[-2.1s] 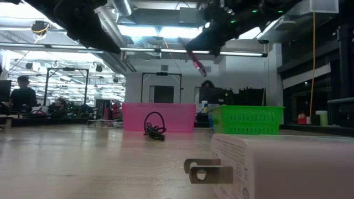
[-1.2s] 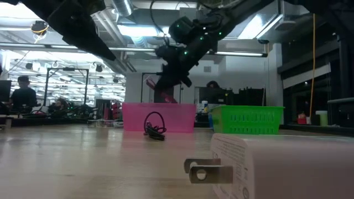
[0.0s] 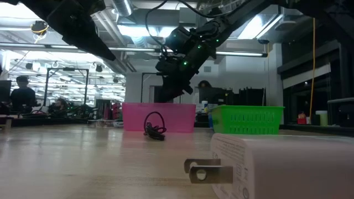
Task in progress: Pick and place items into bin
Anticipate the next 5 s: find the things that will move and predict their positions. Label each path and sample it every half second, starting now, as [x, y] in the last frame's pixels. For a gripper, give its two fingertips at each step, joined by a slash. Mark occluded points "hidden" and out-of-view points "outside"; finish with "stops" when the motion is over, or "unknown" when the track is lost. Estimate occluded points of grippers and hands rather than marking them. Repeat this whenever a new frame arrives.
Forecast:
pink plastic bin: [159, 117] [159, 117] [159, 117] [159, 117] [159, 117] [159, 117] [159, 117] [159, 117] [161, 117] [163, 117] [166, 117]
robot's left gripper: [115, 59]/[114, 59] [111, 64]/[111, 64] [110, 65]/[110, 65] [112, 63]/[112, 63] [113, 62]/[113, 62] [114, 64]/[116, 64] [114, 66]/[119, 66] [113, 81]/[120, 80] [110, 108]/[118, 108] [112, 122]/[120, 123] [118, 124]/[126, 126]
robot's right gripper: [157, 102]/[159, 102] [167, 69]/[167, 69] [179, 67]/[179, 67] [194, 47]/[194, 47] [202, 46]/[202, 46] [202, 56]/[202, 56] [202, 58]/[202, 58] stops

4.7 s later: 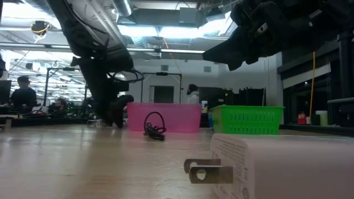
white bundled cable: [118, 124] [118, 124] [117, 124] [124, 101] [133, 72] [141, 43] [147, 53] [153, 66] [160, 87] [162, 100] hidden
robot's left gripper: [112, 126]/[121, 127] [117, 124]/[125, 126] [116, 127]/[117, 127] [109, 112]/[110, 113] [122, 73]/[123, 73] [133, 52]/[133, 51] [134, 54]/[134, 54] [153, 78]/[153, 78] [157, 97]/[157, 97] stops
robot's right gripper: [202, 59]/[202, 59] [202, 59]/[202, 59] [202, 59]/[202, 59] [202, 60]/[202, 60] [202, 61]/[202, 61] [202, 61]/[202, 61] [202, 60]/[202, 60] [202, 60]/[202, 60] [203, 61]/[203, 61] [198, 69]/[198, 69] [197, 67]/[197, 67]

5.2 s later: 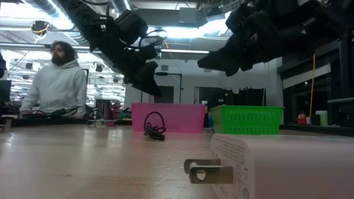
green and white Acer box: hidden hidden hidden hidden hidden hidden hidden hidden [313, 138] [313, 138] [303, 135]
robot's left gripper: [157, 94]/[160, 94] [178, 73]/[178, 73] [185, 39]/[185, 39] [228, 54]/[228, 54] [255, 67]/[255, 67] [254, 69]/[254, 69] [250, 70]/[253, 70] [249, 71]/[252, 71] [252, 67]/[257, 70] [252, 57]/[259, 61] [245, 72]/[248, 79]
robot's right gripper: [197, 66]/[197, 66] [206, 54]/[206, 54] [244, 65]/[244, 65] [292, 97]/[292, 97] [314, 102]/[314, 102] [338, 129]/[338, 129] [341, 140]/[341, 140] [340, 151]/[340, 151] [340, 154]/[340, 154] [341, 155]/[341, 155] [335, 153]/[335, 153]

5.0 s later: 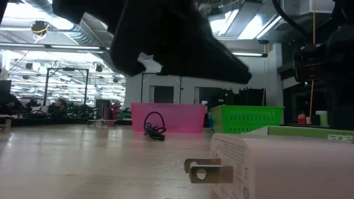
green and white Acer box: [303, 135] [299, 135] [297, 134] [298, 132] [299, 129] [300, 125] [300, 119] [275, 89] [241, 49] [225, 34] [222, 38]
robot's left gripper: [245, 72]/[248, 79] [230, 91]/[226, 106] [234, 96]/[224, 114] [239, 104]/[228, 123] [261, 117]/[254, 140] [260, 122]/[257, 132] [257, 116]/[256, 120] [254, 74]/[254, 78] [213, 30]/[213, 31] [197, 37]/[197, 37] [196, 41]/[196, 42]
robot's right gripper: [335, 153]/[335, 153] [334, 153]/[334, 153] [333, 152]/[333, 152] [332, 152]/[332, 152] [330, 151]/[330, 151] [328, 151]/[328, 151] [328, 149]/[328, 149] [332, 132]/[332, 132] [316, 86]/[315, 86] [275, 48]/[275, 48] [257, 39]/[254, 39]

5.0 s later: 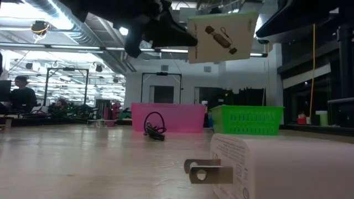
green and white Acer box: [222, 38] [218, 22] [216, 8] [210, 25] [210, 42] [225, 57] [230, 75] [231, 92] [230, 101] [229, 103] [229, 104]
robot's left gripper: [196, 41]/[196, 42] [191, 31]/[191, 32] [189, 16]/[188, 16] [179, 35]/[177, 36] [157, 39]/[155, 40] [152, 52]/[152, 52] stops
robot's right gripper: [257, 39]/[254, 39] [242, 24]/[238, 24] [235, 16]/[234, 16] [226, 22]/[226, 22] [223, 44]/[224, 44] [236, 55]/[236, 55] [243, 72]/[243, 72] [236, 86]/[236, 85] [234, 92]/[234, 91] [233, 94]/[233, 94] [231, 96]/[231, 95]

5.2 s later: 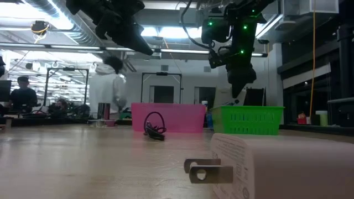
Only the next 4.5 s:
robot's left gripper: [151, 54]/[151, 54] [151, 54]/[151, 54] [151, 54]/[151, 54] [151, 54]/[151, 54] [151, 54]/[151, 54] [147, 58]/[147, 58] stops
robot's right gripper: [231, 97]/[231, 96] [229, 99]/[229, 97] [230, 97]/[229, 95] [230, 78]/[230, 78] [263, 60]/[263, 61] outside outside [337, 15]/[254, 57] [307, 140]/[243, 119] outside/[249, 152]

